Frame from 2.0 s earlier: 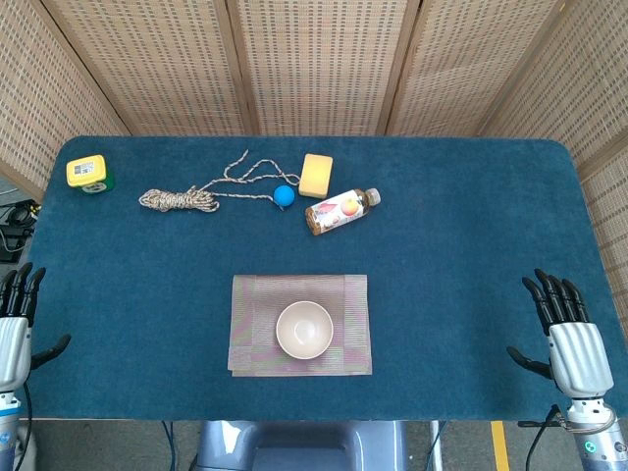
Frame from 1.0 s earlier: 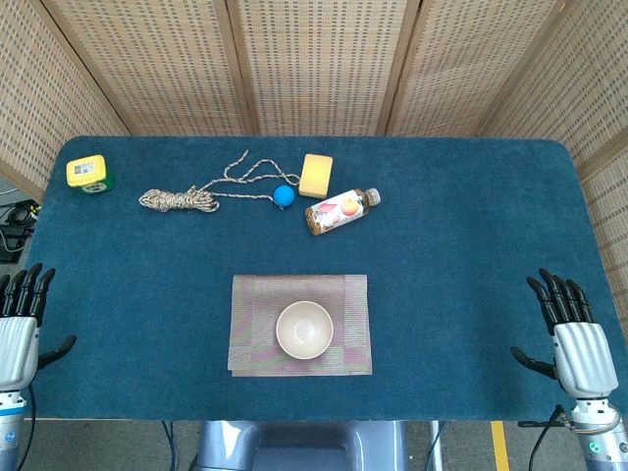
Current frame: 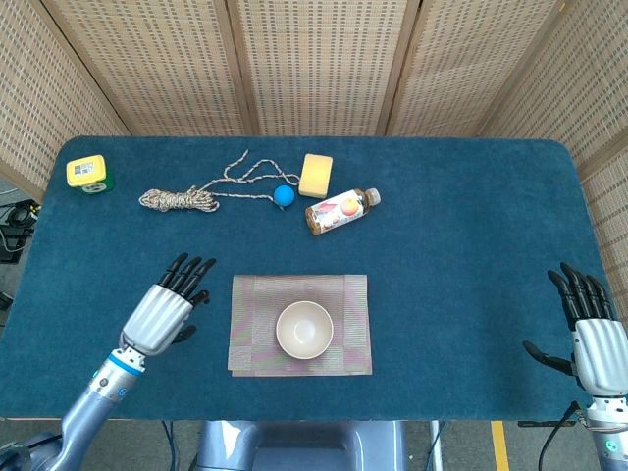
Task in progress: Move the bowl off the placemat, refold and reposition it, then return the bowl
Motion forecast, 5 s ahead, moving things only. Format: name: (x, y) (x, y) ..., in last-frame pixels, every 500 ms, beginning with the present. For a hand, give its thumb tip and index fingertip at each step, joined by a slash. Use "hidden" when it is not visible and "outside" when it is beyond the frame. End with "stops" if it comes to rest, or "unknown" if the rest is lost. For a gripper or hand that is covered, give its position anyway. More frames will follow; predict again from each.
cream bowl: (304, 330) (304, 330) (304, 330) (305, 329) (305, 323) (278, 301) (206, 266) (135, 266) (128, 283) (123, 296) (123, 298)
left robot hand: (195, 328)/(208, 299) (239, 340)/(259, 313) (265, 346)/(289, 320) (283, 341)/(303, 323) (282, 332)/(295, 322) (255, 314)/(266, 305) (182, 287)/(190, 273) (117, 290)/(122, 277) (109, 303)/(113, 290) (105, 318)/(116, 276) (148, 334)/(167, 288)
right robot hand: (524, 341)/(548, 271) (531, 339)/(560, 268) (535, 338)/(566, 266) (538, 337)/(573, 265) (537, 338)/(571, 265) (536, 338)/(568, 266) (532, 339)/(561, 268) (526, 341)/(553, 270) stops

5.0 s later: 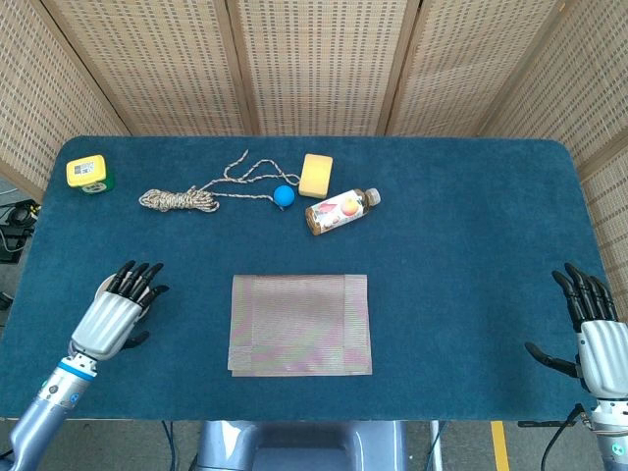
left robot hand: (148, 334)/(167, 288) (200, 353)/(218, 322) (217, 367)/(237, 336) (228, 363)/(246, 338) (236, 361)/(252, 340) (240, 363)/(256, 342) (243, 363)/(259, 344) (246, 362)/(260, 344) (249, 358)/(258, 344) (234, 327)/(242, 312) (235, 281)/(242, 266)
right robot hand: (525, 343)/(553, 272) (530, 341)/(560, 269) (532, 340)/(562, 269) (532, 340)/(563, 268) (532, 340)/(563, 268) (532, 341)/(563, 269) (531, 342)/(562, 269) (530, 342)/(561, 270) (530, 342)/(561, 270) (531, 342)/(562, 269) (533, 338)/(565, 266)

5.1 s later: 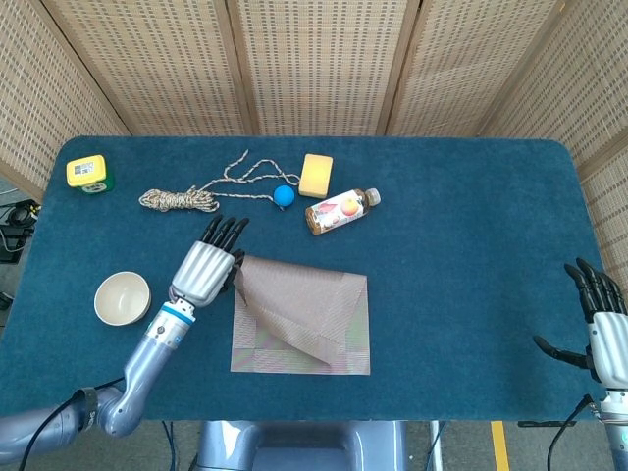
brown woven placemat: (299, 319) (298, 316) (298, 313) (298, 311) (298, 308) (299, 296) (299, 280) stops
left robot hand: (235, 272)/(242, 257) (241, 233)/(245, 216) (238, 218)/(241, 203) (238, 209)/(241, 194) (237, 204)/(238, 188) (233, 203)/(234, 189) (229, 209)/(226, 176) (225, 221)/(220, 162) (176, 261)/(168, 196) (109, 312)/(96, 247) (86, 331)/(66, 266)
right robot hand: (534, 337)/(565, 265) (540, 332)/(573, 260) (538, 331)/(569, 261) (537, 331)/(567, 260) (536, 332)/(565, 261) (535, 332)/(563, 262) (533, 334)/(561, 263) (531, 335)/(557, 265) (520, 342)/(543, 271) (493, 350)/(507, 280) (423, 360)/(421, 291)

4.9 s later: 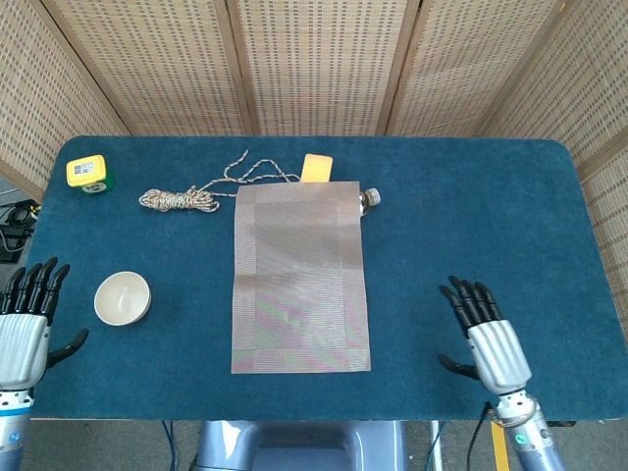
brown woven placemat: (299, 280) (299, 280) (299, 280) (299, 280) (299, 280) (299, 279) (297, 276) (296, 275) (296, 275) (303, 280) (334, 303)
left robot hand: (87, 331)/(69, 266) (81, 333)/(59, 266) (77, 336)/(55, 269) (77, 341)/(58, 272) (81, 344)/(63, 275) (82, 345)/(66, 276) (85, 345)/(69, 277) (88, 346)/(73, 277) (90, 346)/(74, 278) stops
right robot hand: (440, 356)/(440, 287) (379, 369)/(369, 302) (365, 380)/(353, 314) (358, 383)/(346, 318) (355, 379)/(344, 315) (352, 373)/(342, 313) (349, 361)/(339, 308) (348, 356)/(346, 333) (350, 357)/(351, 347) (364, 360)/(366, 351) (419, 363)/(422, 354)

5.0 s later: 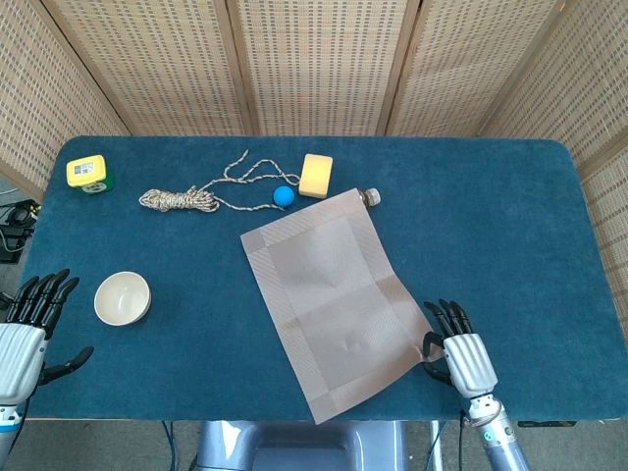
brown woven placemat: (336, 304) (371, 297) (392, 288) (393, 290) stops
left robot hand: (93, 347)/(78, 279) (94, 347)/(80, 278) (96, 346)/(84, 277) (105, 344)/(97, 276) (141, 323)/(146, 255) (202, 300)/(227, 240) (250, 295)/(282, 245) (277, 293)/(304, 251) (292, 291)/(317, 253) (301, 290)/(326, 253) (309, 288)/(329, 259)
right robot hand: (423, 363)/(426, 354) (472, 318)/(475, 309) (496, 283)/(499, 273) (517, 297)/(540, 243) (531, 309)/(568, 245) (544, 310)/(590, 244) (554, 307)/(607, 242) (557, 306)/(612, 241) (561, 304)/(618, 239) stops

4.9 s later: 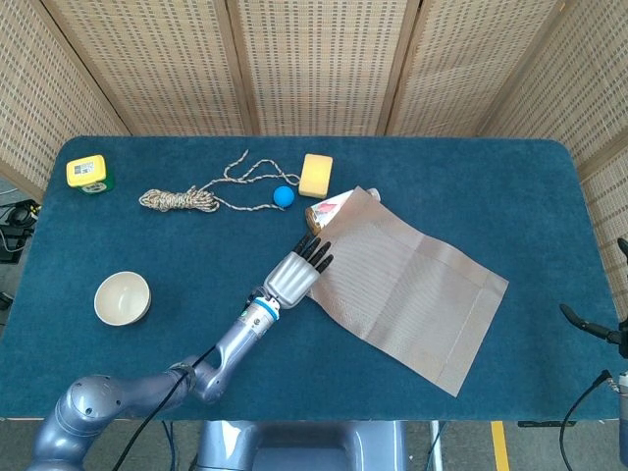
brown woven placemat: (398, 290) (394, 293) (379, 290) (363, 292) (342, 313) (334, 325) (331, 330) stops
left robot hand: (309, 289)/(332, 257) (308, 283)/(320, 265) (290, 281)/(302, 262) (272, 289)/(283, 271) (252, 329)/(262, 315) (249, 361)/(261, 346) (244, 373)/(259, 358) (226, 384)/(258, 353) (177, 371)/(206, 321) (129, 345)/(141, 308) (106, 337)/(112, 310)
right robot hand: (560, 305)/(618, 239) (559, 306)/(617, 239) (556, 308)/(612, 241) (551, 310)/(606, 243) (544, 315)/(595, 247) (540, 317)/(590, 249) (539, 316)/(588, 249) (534, 319)/(581, 252) (520, 328)/(560, 259) (513, 332)/(550, 263) (511, 333)/(548, 264)

